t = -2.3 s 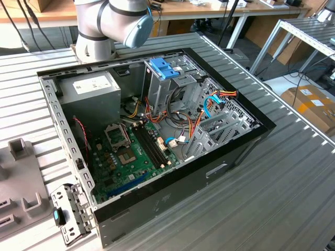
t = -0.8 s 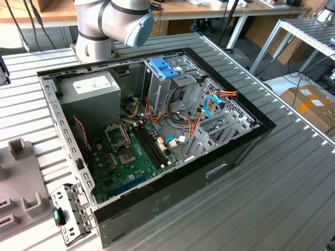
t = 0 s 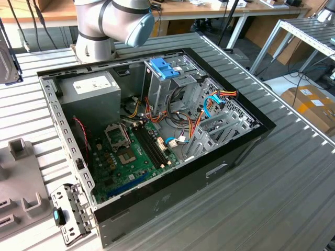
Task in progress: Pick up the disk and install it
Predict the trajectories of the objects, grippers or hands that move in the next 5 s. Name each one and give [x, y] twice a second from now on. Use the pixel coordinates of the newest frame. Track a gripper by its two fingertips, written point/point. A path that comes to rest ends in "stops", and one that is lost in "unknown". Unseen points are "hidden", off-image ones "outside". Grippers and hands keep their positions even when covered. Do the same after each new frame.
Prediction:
hard disk in blue caddy: [7, 58] [11, 49] [16, 44] [23, 42] [30, 40] [39, 38] [51, 36] [62, 35] [73, 35] [83, 34] [94, 33]
gripper: outside outside outside outside [11, 3]/[14, 11] [24, 2]/[27, 10] [38, 2]/[42, 9] [54, 1]/[59, 9] [65, 1]/[70, 8] [78, 0]/[83, 7] outside/[93, 7]

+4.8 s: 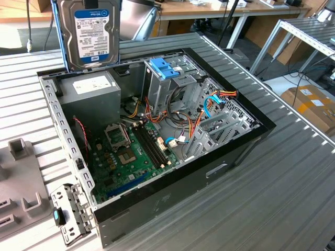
hard disk in blue caddy: [90, 33] [100, 32] [112, 31] [124, 30] [131, 29] [138, 29] [148, 28] [160, 27] [168, 26] [175, 26] [178, 25]
gripper: [84, 0]/[89, 7] outside/[100, 7] outside/[111, 6] outside/[126, 5] outside/[135, 5] outside/[143, 5] outside/[156, 4] outside/[167, 4] outside/[176, 3] outside/[183, 3] outside/[187, 3]

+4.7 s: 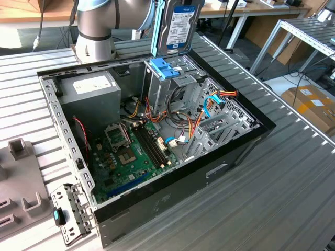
hard disk in blue caddy: [177, 26] [179, 25] [180, 26] [183, 27] [185, 29] [188, 30] [191, 32] [193, 33] [195, 35] [199, 37] [202, 40]
gripper: outside/[186, 3] outside/[187, 3] outside/[189, 4] [185, 1]/[192, 6] [187, 2]/[194, 8] [190, 4]/[197, 10] [192, 6]/[200, 12] [195, 8]/[202, 14] [198, 10]/[205, 17] [201, 13]/[209, 19] [204, 15]/[212, 22]

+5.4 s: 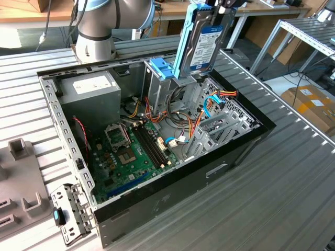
hard disk in blue caddy: [204, 41] [206, 43] [209, 46] [213, 49] [217, 53] [221, 56] [225, 60] [231, 66] [236, 71] [240, 75] [238, 78]
gripper: [206, 17]/[214, 23] [209, 19]/[217, 25] [212, 21]/[220, 28] [216, 24]/[224, 31] [220, 27]/[228, 34] [225, 31]/[234, 39] [230, 35]/[239, 43] [236, 40]/[246, 48] [243, 45]/[253, 53] [246, 48]/[257, 57] [244, 53]/[254, 62]

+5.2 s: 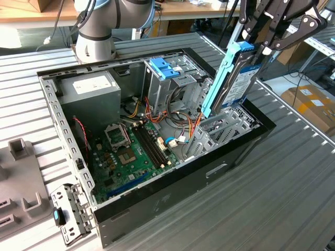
hard disk in blue caddy: [238, 79] [237, 83] [236, 84] [236, 85] [236, 87] [236, 90] [237, 92] [236, 93] [235, 93] stops
gripper: [244, 54]/[254, 63] [242, 58]/[252, 67] [243, 60]/[253, 68] [243, 60]/[253, 69] [244, 62]/[254, 70] [244, 65]/[253, 73] [243, 67]/[253, 76] [242, 70]/[252, 78] stops

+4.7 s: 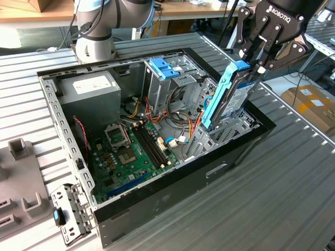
hard disk in blue caddy: [234, 94] [234, 95] [233, 96] [233, 96] [233, 96] [233, 97] [232, 98] [232, 98] stops
gripper: [241, 71]/[250, 79] [241, 71]/[250, 80] [241, 72]/[250, 80] [240, 72]/[250, 80] [240, 72]/[250, 81] [240, 73]/[249, 81] [239, 74]/[248, 83] [238, 76]/[247, 84] stops

